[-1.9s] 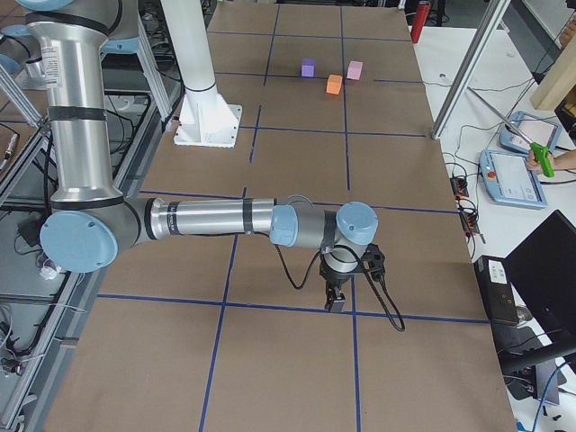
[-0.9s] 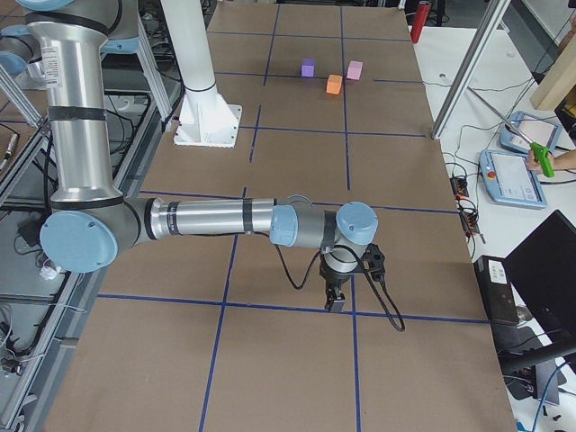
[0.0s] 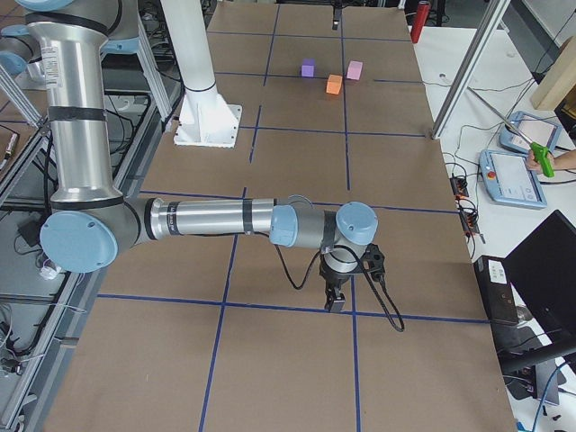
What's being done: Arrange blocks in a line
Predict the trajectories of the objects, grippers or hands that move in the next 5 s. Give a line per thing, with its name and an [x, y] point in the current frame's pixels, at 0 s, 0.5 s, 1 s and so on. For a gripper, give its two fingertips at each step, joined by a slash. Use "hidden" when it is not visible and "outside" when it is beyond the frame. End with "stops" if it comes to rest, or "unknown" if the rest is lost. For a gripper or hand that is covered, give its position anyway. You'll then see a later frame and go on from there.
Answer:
orange block: [334, 85] [334, 85] [334, 85] [334, 85] [334, 85] [334, 85] [334, 85] [334, 85] [337, 80] [337, 68] [334, 48]
right gripper: [335, 30]/[336, 23] [334, 46]/[336, 40] [334, 63]/[336, 57] [334, 76]/[336, 70] [333, 80]/[335, 73] [333, 84]/[335, 77] [333, 87]/[335, 81] [334, 88]/[335, 82] [337, 83]/[338, 77] [337, 70]/[338, 64] [334, 50]/[336, 44]

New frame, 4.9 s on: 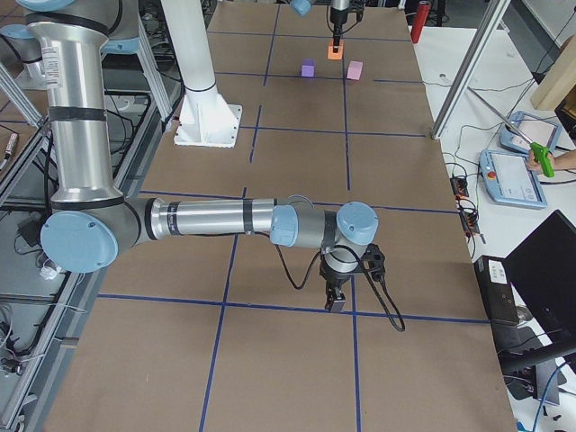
orange block: [335, 50] [333, 40] [331, 33] [330, 46] [330, 60] [330, 65] stops
right gripper: [335, 52]/[337, 47] [333, 43]/[335, 37] [331, 36]/[333, 29] [330, 49]/[332, 43] [330, 62]/[331, 56] [330, 68]/[332, 61] [331, 69]/[333, 63] [333, 68]/[335, 61] [335, 66]/[336, 60] [338, 42]/[340, 36] [342, 16]/[343, 11]

